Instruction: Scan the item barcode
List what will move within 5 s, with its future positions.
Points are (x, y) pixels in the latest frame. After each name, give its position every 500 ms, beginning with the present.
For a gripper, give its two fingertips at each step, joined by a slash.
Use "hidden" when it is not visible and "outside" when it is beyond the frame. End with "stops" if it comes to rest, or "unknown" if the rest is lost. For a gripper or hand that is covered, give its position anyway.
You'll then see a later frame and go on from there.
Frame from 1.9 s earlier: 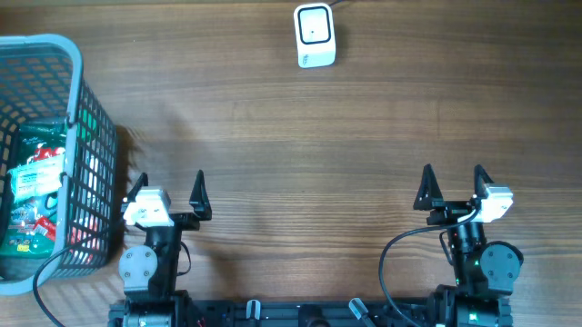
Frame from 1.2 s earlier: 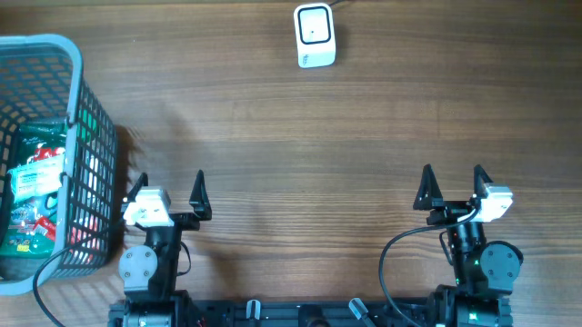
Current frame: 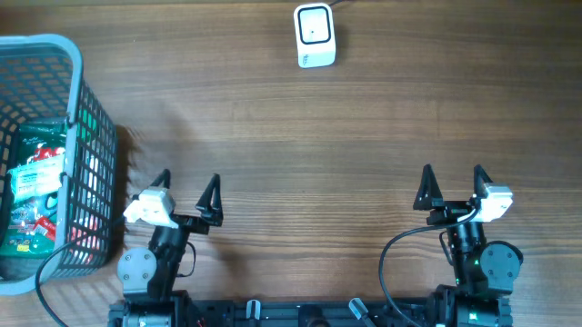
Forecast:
teal wipes packet: (37, 177) (37, 177) (37, 177) hidden (37, 177) (37, 177) (37, 177) (37, 177) (37, 177) (39, 170) (0, 125)
left gripper: (166, 169)/(216, 174) (156, 144)/(212, 158) (145, 98)/(205, 99) (84, 82)/(149, 66) outside outside outside (2, 113)/(22, 113) (33, 150)/(42, 182) (40, 153)/(44, 174) (0, 118)/(4, 134)

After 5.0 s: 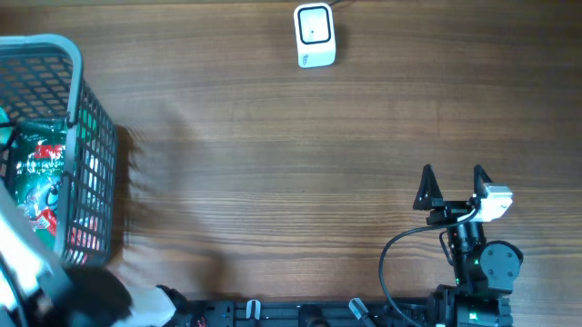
teal wipes packet: (0, 125) (38, 77) (206, 102) (275, 145) (308, 174) (312, 183) stops
red stick sachet: (53, 225) (53, 225) (53, 225) (53, 225) (53, 225) (53, 225) (53, 225) (53, 225) (53, 225) (39, 210) (23, 192)
left gripper: (0, 118)/(4, 134) (27, 75)/(45, 74) (200, 89)/(213, 105) (274, 133)/(283, 151) (306, 164)/(319, 183) (205, 154)/(219, 168) (34, 123)/(46, 126) (16, 157)/(40, 159) (35, 202)/(52, 213) (28, 198)/(39, 211) (15, 183)/(21, 195)

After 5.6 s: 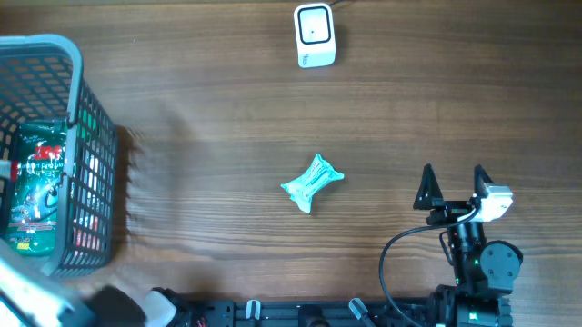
red stick sachet: (3, 170) (164, 209) (229, 224) (229, 224) (232, 222) (248, 209) (271, 174) (276, 167) stops
left gripper: (0, 164)/(0, 175) (143, 148)/(156, 169) (214, 168)/(238, 183) (221, 205)/(251, 213) (225, 220)/(244, 224) (241, 211)/(253, 207) (264, 176)/(283, 171) (227, 98)/(256, 109) (38, 110)/(63, 123) (3, 176)/(11, 205) (20, 174)/(40, 181)

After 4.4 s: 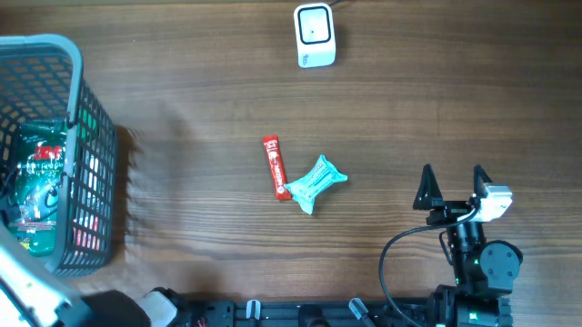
small red and white packet: (83, 231) (83, 231) (83, 231) (38, 207) (33, 182) (118, 158) (200, 173) (246, 183) (249, 183) stops
left gripper: (0, 177)/(5, 213) (13, 169)/(35, 173) (47, 195)/(64, 216) (20, 184)/(27, 213) (25, 167)/(24, 199) (109, 143)/(103, 173) (206, 156)/(191, 184) (255, 171)/(239, 193) (136, 91)/(148, 104) outside (2, 114)/(22, 116)

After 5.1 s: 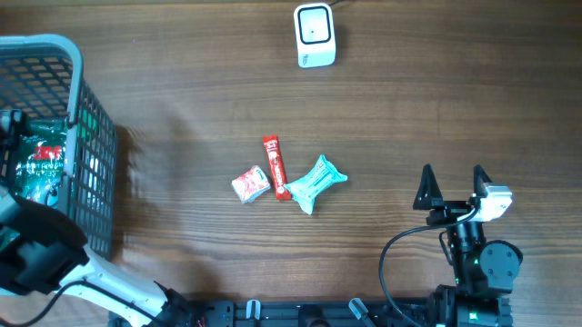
small green and white box: (90, 177) (90, 177) (89, 163) (87, 149) (86, 140) (84, 139) (85, 132) (92, 140) (84, 130) (59, 122) (125, 76)
grey plastic basket: (47, 163) (47, 163) (52, 165) (56, 167) (59, 168) (59, 168) (61, 168) stops
green 3M gloves pack: (45, 188) (45, 188) (52, 188) (59, 187) (64, 187) (64, 187) (67, 187) (73, 188) stops
left gripper: (2, 114)/(22, 116) (45, 139)/(60, 165) (57, 140)/(68, 165) (69, 141)/(77, 165) (75, 140)/(82, 163) (73, 135)/(82, 157) (76, 131)/(88, 147) (84, 138)/(93, 153) (76, 128)/(90, 140) (52, 122)/(64, 113) (118, 85)/(131, 66)

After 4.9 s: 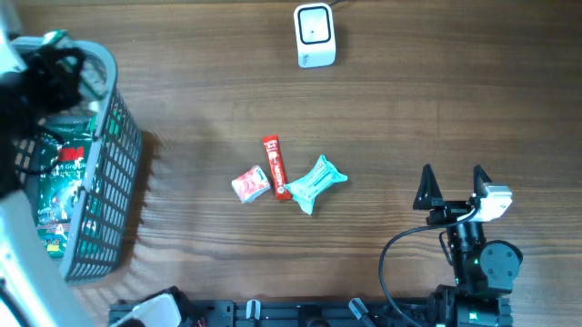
small green and white box: (76, 69) (319, 106) (376, 158) (380, 173) (381, 179) stops
left gripper: (69, 80)/(82, 60) (316, 107)/(326, 91) (372, 152)/(388, 149) (338, 129)/(348, 104) (184, 80)/(207, 86) (90, 66)/(116, 97) (88, 88)/(103, 118) (86, 110)/(91, 138) (87, 113)/(88, 140) (86, 120)/(87, 140) (84, 127)/(86, 140)

